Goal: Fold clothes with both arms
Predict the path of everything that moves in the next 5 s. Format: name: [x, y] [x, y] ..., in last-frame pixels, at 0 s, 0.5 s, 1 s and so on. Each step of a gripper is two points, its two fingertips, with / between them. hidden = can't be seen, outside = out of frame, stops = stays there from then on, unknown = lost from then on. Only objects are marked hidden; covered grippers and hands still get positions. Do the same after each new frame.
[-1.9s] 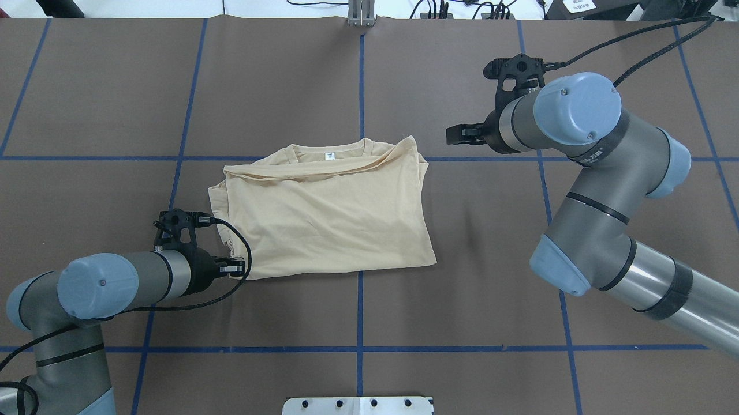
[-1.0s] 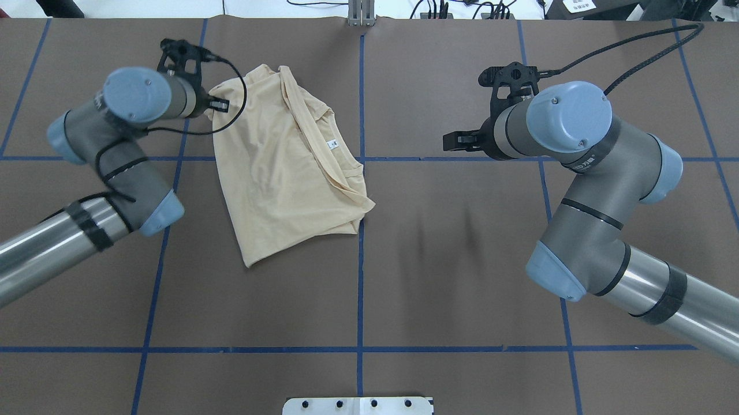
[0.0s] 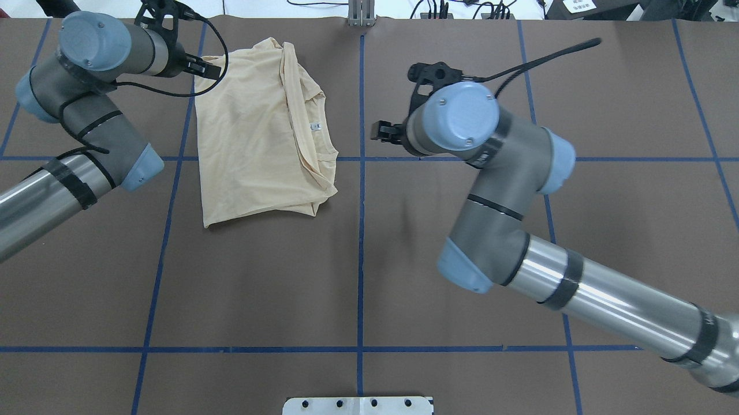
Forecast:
cream T-shirt: [261, 135] [261, 135] [261, 135] [261, 135] [261, 135] [264, 138] [285, 155] [319, 181] [344, 201] stops
robot's left gripper: [183, 57]/[216, 71] [170, 62]/[207, 77] stops
robot's right gripper: [388, 139]/[431, 145] [322, 133]/[362, 145] [322, 147]/[346, 152] [325, 148]/[344, 151] [324, 152]/[340, 155] [328, 157]/[329, 157] [367, 196]/[368, 196] [415, 232]/[416, 232] [399, 216]/[425, 217] [356, 158]/[405, 157] [349, 165]/[397, 159]

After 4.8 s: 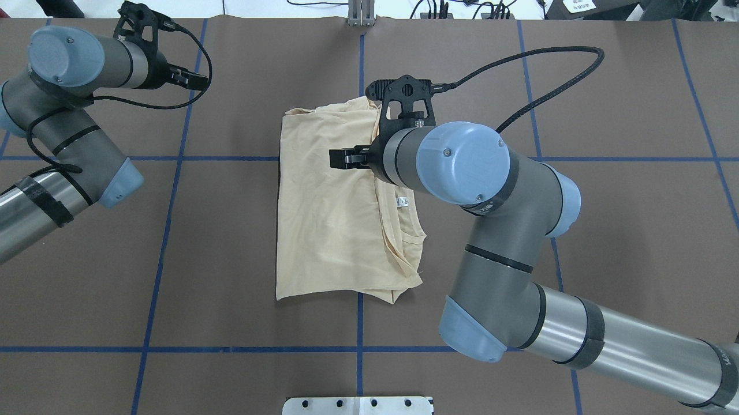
cream T-shirt: [344, 201] [344, 201] [344, 201] [344, 201] [344, 201] [344, 201] [346, 202] [354, 208] [359, 212] stops
robot's right gripper: [343, 156]/[392, 153] [366, 193]/[411, 178] [362, 224]/[398, 202] [375, 246]/[397, 230] [387, 264]/[406, 249] [393, 263]/[409, 249] [411, 258]/[411, 258] [437, 276]/[438, 275] [411, 261]/[443, 242] [388, 196]/[424, 176] [386, 175]/[422, 155]

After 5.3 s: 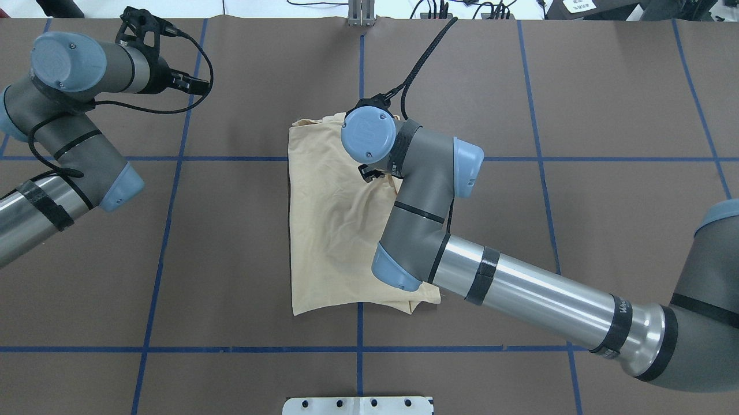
robot's left gripper: [168, 71]/[206, 86] [168, 71]/[206, 86] [170, 73]/[207, 87] [175, 75]/[212, 88] [195, 99]/[233, 107] [251, 196]/[294, 195] [268, 271]/[310, 267] [274, 286]/[307, 283] [278, 295]/[306, 293] [283, 301]/[310, 299] [290, 305]/[313, 304]
robot's right gripper: [384, 174]/[419, 155] [387, 173]/[422, 154] [409, 161]/[443, 140] [444, 141]/[479, 118] [430, 155]/[471, 142] [435, 190]/[480, 187] [437, 196]/[483, 198] [436, 198]/[481, 200] stops

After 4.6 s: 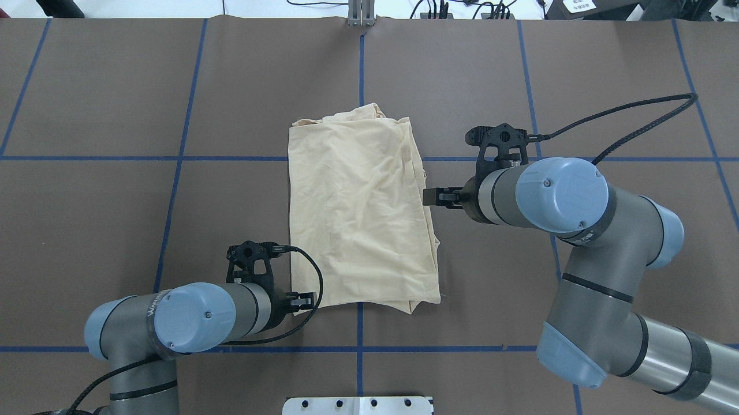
robot's left gripper: [284, 302]/[311, 300] [290, 305]/[314, 304] [293, 305]/[314, 304] [293, 305]/[313, 304] [294, 307]/[312, 306] [296, 308]/[311, 307] [304, 308]/[305, 308] stops
robot's right gripper: [433, 200]/[478, 201] [433, 200]/[479, 202] [432, 201]/[478, 203] [431, 203]/[477, 204] [431, 204]/[476, 205] [432, 203]/[478, 204] [429, 207]/[474, 208] [407, 245]/[450, 254] [399, 269]/[439, 281] [396, 261]/[435, 269] [398, 261]/[427, 267]

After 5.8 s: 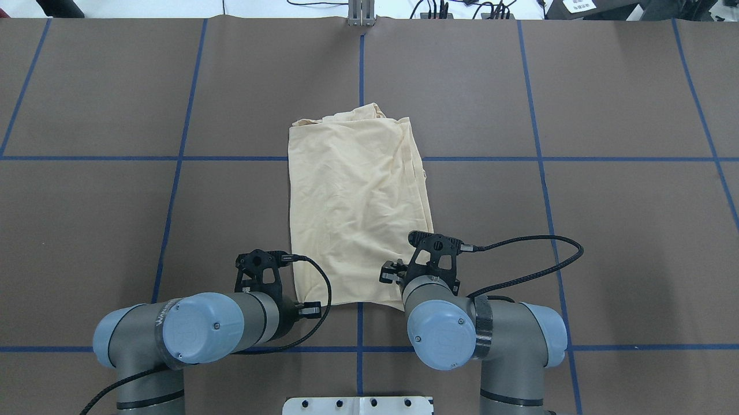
cream T-shirt: [359, 212] [358, 211] [357, 211] [360, 223] [365, 232] [371, 238] [366, 224] [363, 211] stops
robot's left gripper: [305, 308]/[306, 308] [305, 308]/[306, 308] [307, 308]/[308, 308] [314, 307]/[315, 307] [308, 315]/[309, 315] [297, 276]/[298, 276] [291, 188]/[291, 188] [291, 162]/[292, 162] [288, 149]/[300, 151] [238, 130]/[280, 142] [230, 131]/[272, 144]
robot's right gripper: [399, 265]/[428, 270] [407, 269]/[413, 270] [401, 269]/[403, 269] [399, 271]/[401, 272] [402, 312]/[405, 312] [413, 270]/[416, 270] [409, 202]/[411, 203] [399, 166]/[400, 167] [399, 142]/[411, 144] [371, 145]/[415, 150] [353, 213]/[395, 215]

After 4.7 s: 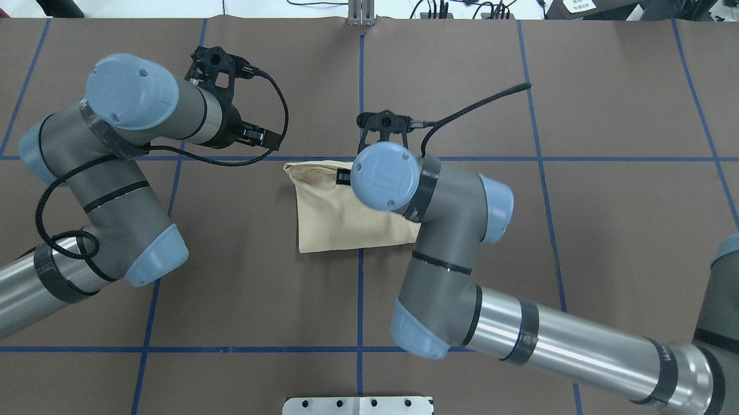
robot's left gripper: [232, 131]/[274, 143] [229, 131]/[272, 144] [229, 131]/[271, 144] [229, 131]/[272, 144] [221, 130]/[265, 144] [114, 100]/[160, 124] outside outside outside outside outside
robot's right gripper: [357, 179]/[401, 183] [357, 215]/[396, 217] [370, 186]/[401, 187] [383, 136]/[412, 135] [372, 97]/[409, 98] [431, 83]/[478, 82] [604, 98]/[650, 89] [736, 159]/outside outside outside outside

